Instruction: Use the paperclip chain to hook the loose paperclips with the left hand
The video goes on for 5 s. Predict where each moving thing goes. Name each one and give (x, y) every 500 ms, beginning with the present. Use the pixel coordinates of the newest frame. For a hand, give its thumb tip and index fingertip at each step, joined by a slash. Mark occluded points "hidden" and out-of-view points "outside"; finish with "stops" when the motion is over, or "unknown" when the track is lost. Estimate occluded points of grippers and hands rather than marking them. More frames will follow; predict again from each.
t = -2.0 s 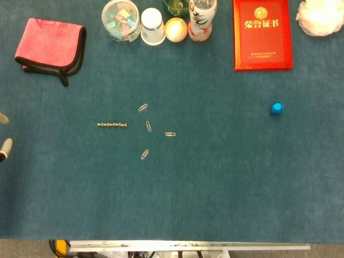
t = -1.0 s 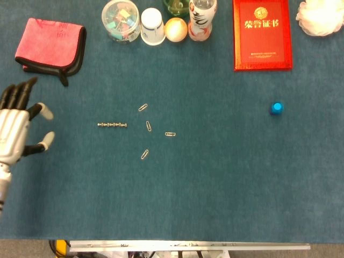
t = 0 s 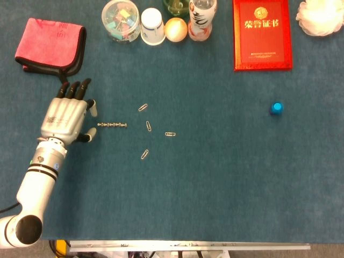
silver magnetic chain rod: (112, 125) (112, 125) (112, 125) (112, 125) (112, 125) (112, 125) (112, 125) (118, 128) (129, 137) (135, 148) (135, 151)
left robot hand: (94, 128)/(95, 116) (104, 129)/(104, 118) (107, 129)/(106, 119) (109, 130)/(108, 121) (108, 129)/(106, 122) (106, 128)/(105, 123) (106, 127)/(104, 123) (110, 130)/(110, 126) (121, 138)/(121, 133) (128, 148)/(129, 143) (129, 151)/(130, 146)

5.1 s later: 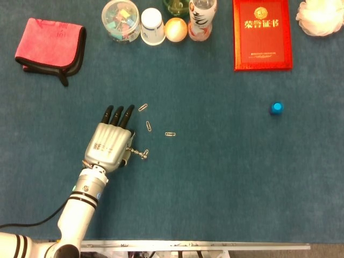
silver magnetic chain rod: (134, 151) (135, 152) (136, 147) (136, 135) (135, 125) (134, 123) (135, 119) (133, 111) (128, 106) (117, 108) (97, 118)
metal paperclip: (145, 154) (146, 155) (147, 152) (147, 140) (146, 131) (145, 128) (146, 124) (144, 116) (140, 111) (130, 113) (109, 122)
metal paperclip: (148, 126) (148, 126) (148, 126) (148, 126) (148, 126) (148, 126) (148, 123) (146, 115) (142, 110) (131, 112) (110, 120)
metal paperclip: (143, 108) (143, 108) (143, 108) (143, 108) (143, 108) (143, 108) (143, 108) (143, 108) (143, 107) (132, 109) (112, 117)
left robot hand: (128, 151)/(130, 147) (129, 151)/(130, 147) (129, 147)/(130, 142) (130, 135)/(131, 130) (129, 125)/(130, 121) (128, 123)/(129, 118) (130, 119)/(130, 115) (129, 111)/(129, 107) (125, 107)/(124, 102) (113, 109)/(112, 105) (90, 118)/(89, 114)

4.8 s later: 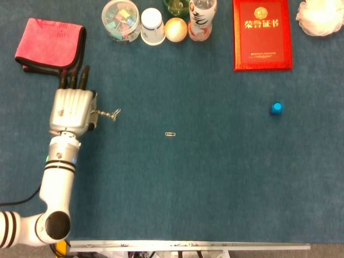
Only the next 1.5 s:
silver magnetic chain rod: (102, 113) (89, 125) (83, 130) (83, 130)
metal paperclip: (114, 117) (102, 129) (97, 133) (97, 133)
metal paperclip: (115, 116) (103, 127) (98, 131) (98, 131)
metal paperclip: (117, 112) (104, 124) (99, 130) (99, 130)
left robot hand: (96, 113)/(95, 109) (83, 126)/(81, 122) (65, 127)/(66, 107) (47, 131)/(49, 125)

